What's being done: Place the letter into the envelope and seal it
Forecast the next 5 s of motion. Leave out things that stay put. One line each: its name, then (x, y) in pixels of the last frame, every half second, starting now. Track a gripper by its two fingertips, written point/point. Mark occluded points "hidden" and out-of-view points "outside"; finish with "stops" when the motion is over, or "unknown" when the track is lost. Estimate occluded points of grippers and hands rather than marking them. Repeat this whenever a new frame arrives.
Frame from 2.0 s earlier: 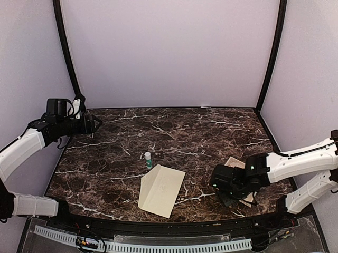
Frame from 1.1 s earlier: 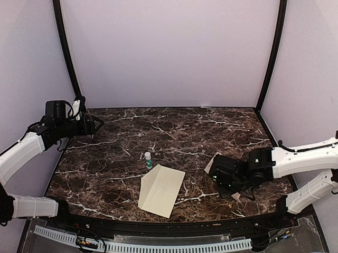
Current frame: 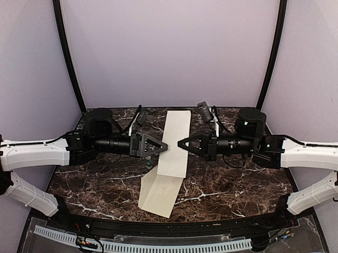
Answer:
folded white letter: (175, 144) (179, 144) (182, 146) (181, 147) (179, 146) (177, 143) (175, 141) (176, 143) (170, 147) stops
robot's left gripper: (162, 148)/(167, 147) (171, 148)/(173, 147) (170, 144)/(171, 143) (169, 143)/(170, 143) (161, 138)/(161, 138) (155, 137)/(155, 137) (156, 136)/(156, 136) (159, 138)/(159, 138) (162, 140)/(162, 140) (163, 143)/(163, 143) (162, 141)/(162, 143)
robot's right gripper: (179, 144)/(179, 144) (178, 145)/(178, 145) (177, 148)/(177, 148) (177, 147)/(177, 147) (184, 140)/(189, 135) (211, 124)/(221, 125) (199, 147)/(207, 145) (193, 146)/(194, 140) (187, 148)/(187, 143) (177, 148)/(176, 147) (176, 143)/(176, 143)

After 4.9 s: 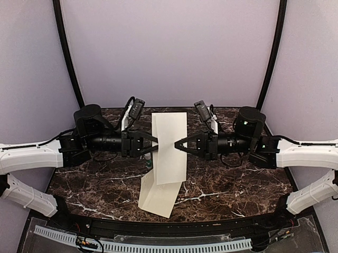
folded white letter: (170, 148) (171, 147) (172, 147) (173, 150) (172, 147) (167, 131) (163, 124) (161, 123) (146, 130) (142, 137) (137, 143)
robot's left gripper: (163, 142)/(163, 144) (161, 138)/(160, 142) (164, 147)/(164, 147) (164, 151)/(164, 151) (164, 151)/(164, 151) (159, 131)/(159, 131) (156, 126)/(156, 126) (154, 124)/(154, 124) (138, 132)/(138, 132) (134, 140)/(134, 140) (132, 143)/(132, 143)
robot's right gripper: (175, 145)/(175, 145) (178, 141)/(178, 141) (177, 141)/(177, 138) (181, 124)/(181, 124) (183, 119)/(183, 119) (181, 141)/(180, 137) (180, 151)/(179, 150) (182, 153)/(182, 150) (193, 164)/(200, 164) (185, 177)/(194, 178) (179, 177)/(187, 178)

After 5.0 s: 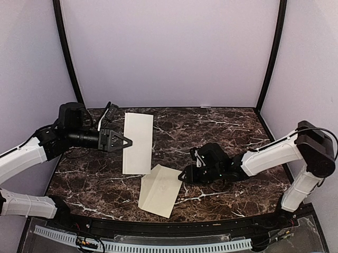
folded white letter: (137, 143) (136, 152) (135, 166) (136, 183) (138, 189) (140, 196) (141, 199) (142, 200) (142, 199) (142, 198) (143, 197)
robot's left gripper: (131, 143)/(131, 143) (130, 146)/(130, 146) (127, 166)/(127, 166) (133, 184)/(133, 184) (133, 187)/(134, 187) (134, 196)/(135, 196) (136, 199)/(136, 198) (136, 198)/(136, 198) (136, 198)/(136, 197) (136, 197)/(136, 197) (137, 195)/(137, 195)
robot's right gripper: (179, 177)/(187, 178) (174, 177)/(181, 178) (165, 173)/(172, 174) (170, 173)/(179, 173) (174, 176)/(182, 177) (172, 177)/(180, 178) (170, 180)/(178, 180) (167, 180)/(175, 180) (165, 180)/(173, 180) stops

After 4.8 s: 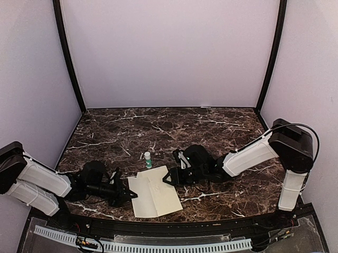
folded white letter: (143, 197) (144, 196) (144, 196) (144, 196) (144, 194) (145, 193) stops
robot's left gripper: (136, 196)/(137, 195) (138, 195)/(138, 195) (138, 195)/(138, 195) (138, 194)/(138, 194) (137, 192)/(137, 191) (139, 190)/(139, 190) stops
robot's right gripper: (163, 180)/(171, 180) (163, 182)/(170, 182) (165, 187)/(168, 188) (167, 189)/(167, 189) (166, 188)/(166, 188) (166, 188)/(166, 188) (165, 189)/(168, 190) (169, 190)/(172, 192) (176, 194)/(178, 195) (177, 196)/(177, 196) (174, 197)/(174, 197)

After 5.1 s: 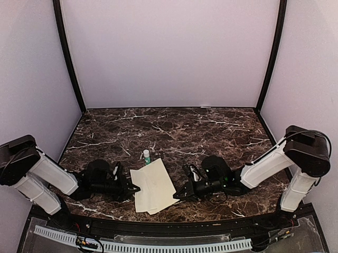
folded white letter: (145, 190) (145, 190) (145, 190) (145, 190) (146, 190) (147, 190) (147, 191) (149, 191) (152, 191) (154, 190) (150, 189)
robot's left gripper: (140, 189)/(140, 189) (138, 191)/(140, 189) (138, 194)/(141, 192) (141, 198)/(141, 198) (143, 198)/(143, 198) (144, 198)/(144, 198) (143, 201)/(143, 201) (145, 200)/(145, 200) (148, 200)/(149, 200) (151, 198)/(151, 197) (149, 195)/(153, 192)
robot's right gripper: (174, 197)/(174, 197) (174, 197)/(174, 197) (174, 197)/(174, 197) (174, 196)/(174, 196) (175, 198)/(175, 198) (174, 199)/(177, 200) (173, 187)/(183, 187) (167, 188)/(176, 187) (166, 190)/(174, 190) (164, 192)/(172, 191) (164, 192)/(172, 191)

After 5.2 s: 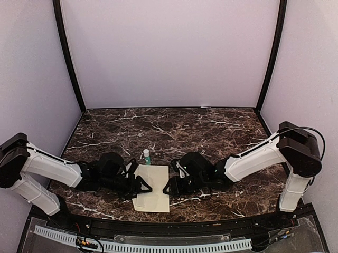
folded white letter: (147, 188) (141, 186) (138, 184) (136, 183) (137, 185) (151, 196) (151, 196) (151, 196) (152, 196) (153, 196) (156, 193)
cream envelope: (151, 188) (145, 187) (142, 186) (140, 186) (142, 187) (155, 196) (155, 196) (155, 196) (156, 196) (157, 196) (160, 193)
robot's left gripper: (144, 194)/(152, 190) (135, 191)/(148, 188) (130, 187)/(142, 188) (127, 183)/(133, 184) (128, 185)/(138, 187) (141, 196)/(149, 197) (141, 194)/(151, 193) (140, 197)/(150, 197) (142, 197)/(151, 196) (145, 197)/(154, 196) (148, 195)/(156, 194)
robot's right gripper: (164, 191)/(172, 191) (164, 191)/(172, 191) (164, 191)/(172, 191) (164, 191)/(172, 191) (162, 191)/(170, 191) (156, 182)/(163, 183) (163, 185)/(171, 185) (167, 188)/(176, 188) (166, 188)/(174, 188) stops

